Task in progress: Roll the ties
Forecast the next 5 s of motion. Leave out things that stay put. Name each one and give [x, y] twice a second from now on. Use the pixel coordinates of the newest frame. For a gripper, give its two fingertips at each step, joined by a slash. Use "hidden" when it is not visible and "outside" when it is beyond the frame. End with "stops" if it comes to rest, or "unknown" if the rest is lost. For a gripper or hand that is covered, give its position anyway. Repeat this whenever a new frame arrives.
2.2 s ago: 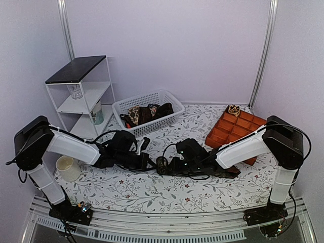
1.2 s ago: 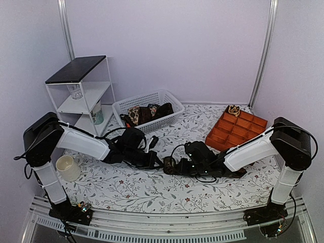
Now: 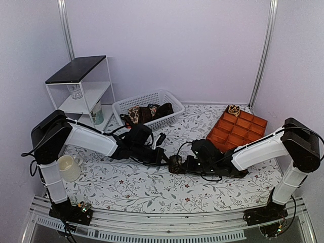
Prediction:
dark patterned tie: [201, 170] [204, 170] [204, 170] [197, 171] [187, 172] stops
robot's left gripper: [170, 163]/[170, 163] [177, 163]/[177, 163] [181, 165]/[181, 165] [155, 163]/[155, 163] [153, 167]/[154, 167] [149, 154]/[156, 163] [152, 165]/[154, 181] [160, 166]/[162, 184] [161, 163]/[164, 178] [160, 163]/[163, 175] [157, 159]/[161, 174]
robot's right gripper: [182, 166]/[184, 166] [187, 155]/[194, 157] [186, 162]/[191, 164] [169, 168]/[173, 169] [164, 169]/[170, 171] [166, 171]/[172, 172] [166, 169]/[171, 171] [165, 169]/[170, 170] [165, 169]/[169, 171] [165, 169]/[169, 171] [163, 168]/[167, 169]

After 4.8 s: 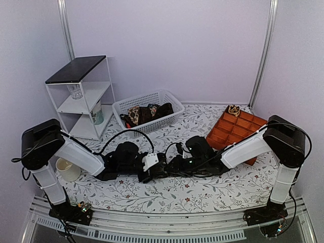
dark patterned tie: [185, 171] [183, 171] [183, 170] [184, 170] [185, 169] [186, 169] [188, 168] [190, 167] [193, 167] [195, 166] [197, 166]
robot's left gripper: [159, 161]/[163, 175] [151, 164]/[153, 170] [145, 168]/[145, 168] [149, 171]/[149, 171] [153, 166]/[153, 166] [158, 164]/[158, 164] [162, 163]/[162, 163] [164, 162]/[164, 162] [166, 161]/[166, 161] [173, 158]/[173, 159] [176, 158]/[176, 158]
robot's right gripper: [164, 169]/[168, 171] [164, 169]/[168, 171] [164, 168]/[168, 170] [165, 168]/[169, 169] [166, 167]/[170, 168] [170, 166]/[173, 167] [174, 165]/[177, 166] [178, 165]/[179, 165] [182, 161]/[185, 162] [183, 157]/[190, 160] [179, 154]/[187, 157]

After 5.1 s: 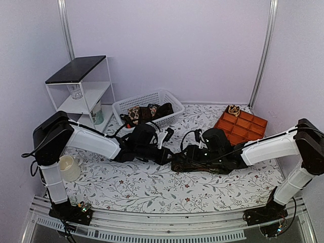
dark patterned tie: [197, 166] [197, 166] [195, 167] [182, 168] [182, 167] [183, 167] [185, 166] stops
robot's left gripper: [176, 158]/[176, 158] [173, 152]/[175, 152] [163, 150]/[165, 150] [143, 151]/[148, 155] [149, 161]/[151, 162] [151, 162]/[153, 162] [160, 165]/[160, 165] [161, 164]/[161, 164] [158, 163]/[158, 163] [157, 166]/[157, 166] [162, 163]/[162, 163]
robot's right gripper: [179, 154]/[187, 157] [186, 158]/[191, 159] [185, 162]/[190, 162] [167, 162]/[173, 163] [165, 161]/[175, 166] [166, 161]/[172, 163] [170, 157]/[175, 159] [169, 157]/[178, 160] [172, 162]/[177, 164] [174, 163]/[178, 164] [176, 163]/[180, 164]

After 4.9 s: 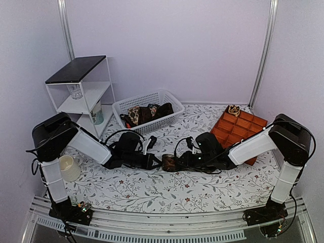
dark patterned tie: [185, 165] [186, 164] [187, 164] [189, 163] [190, 163] [189, 164] [183, 164] [178, 164] [175, 165] stops
robot's left gripper: [162, 164]/[162, 164] [167, 157]/[167, 157] [173, 154]/[173, 154] [177, 153]/[177, 153] [181, 155]/[181, 155] [177, 144]/[177, 144] [157, 147]/[164, 151] [157, 156]/[161, 172] [161, 152]/[165, 168] [158, 147]/[158, 166] [164, 144]/[159, 163]
robot's right gripper: [176, 163]/[180, 164] [179, 164]/[182, 165] [181, 164]/[184, 165] [186, 161]/[191, 163] [183, 154]/[191, 160] [184, 158]/[189, 161] [180, 161]/[185, 161] [172, 161]/[176, 161] stops

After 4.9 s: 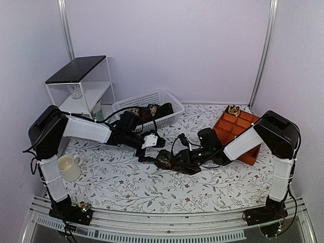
dark patterned tie: [174, 163] [174, 163] [174, 162] [174, 161] [175, 158] [176, 155] stops
robot's left gripper: [162, 142]/[159, 161] [165, 147]/[158, 164] [165, 152]/[158, 169] [165, 151]/[162, 162] [165, 146]/[163, 159] [165, 145]/[164, 158] [164, 143]/[165, 155] [164, 141]/[165, 156] [159, 130]/[164, 148] [150, 128]/[161, 134] [151, 138]/[154, 138]
robot's right gripper: [171, 161]/[174, 162] [171, 161]/[174, 161] [170, 160]/[174, 161] [170, 161]/[174, 162] [171, 158]/[175, 161] [181, 145]/[183, 146] [184, 153]/[186, 154] [183, 152]/[186, 154] [175, 142]/[183, 147] [167, 139]/[175, 144] [171, 146]/[176, 149]

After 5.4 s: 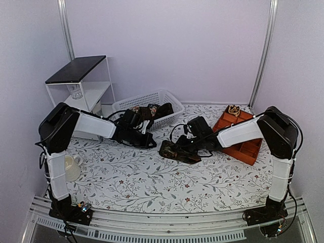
dark patterned tie: [178, 153] [178, 153] [178, 153] [179, 153] [181, 154] [185, 154] [187, 154] [188, 154] stops
robot's left gripper: [156, 145]/[156, 145] [161, 144]/[161, 144] [158, 150]/[158, 150] [162, 150]/[162, 150] [167, 150]/[167, 150] [173, 148]/[173, 148] [175, 149]/[175, 149] [175, 148]/[175, 148] [175, 149]/[175, 149] [173, 147]/[177, 146] [173, 148]/[180, 147]
robot's right gripper: [173, 148]/[178, 150] [173, 149]/[178, 150] [172, 149]/[178, 151] [175, 151]/[180, 153] [180, 153]/[183, 154] [187, 155]/[190, 156] [190, 148]/[194, 150] [184, 145]/[194, 152] [183, 149]/[190, 152] [191, 153]/[197, 154] [195, 154]/[199, 155]

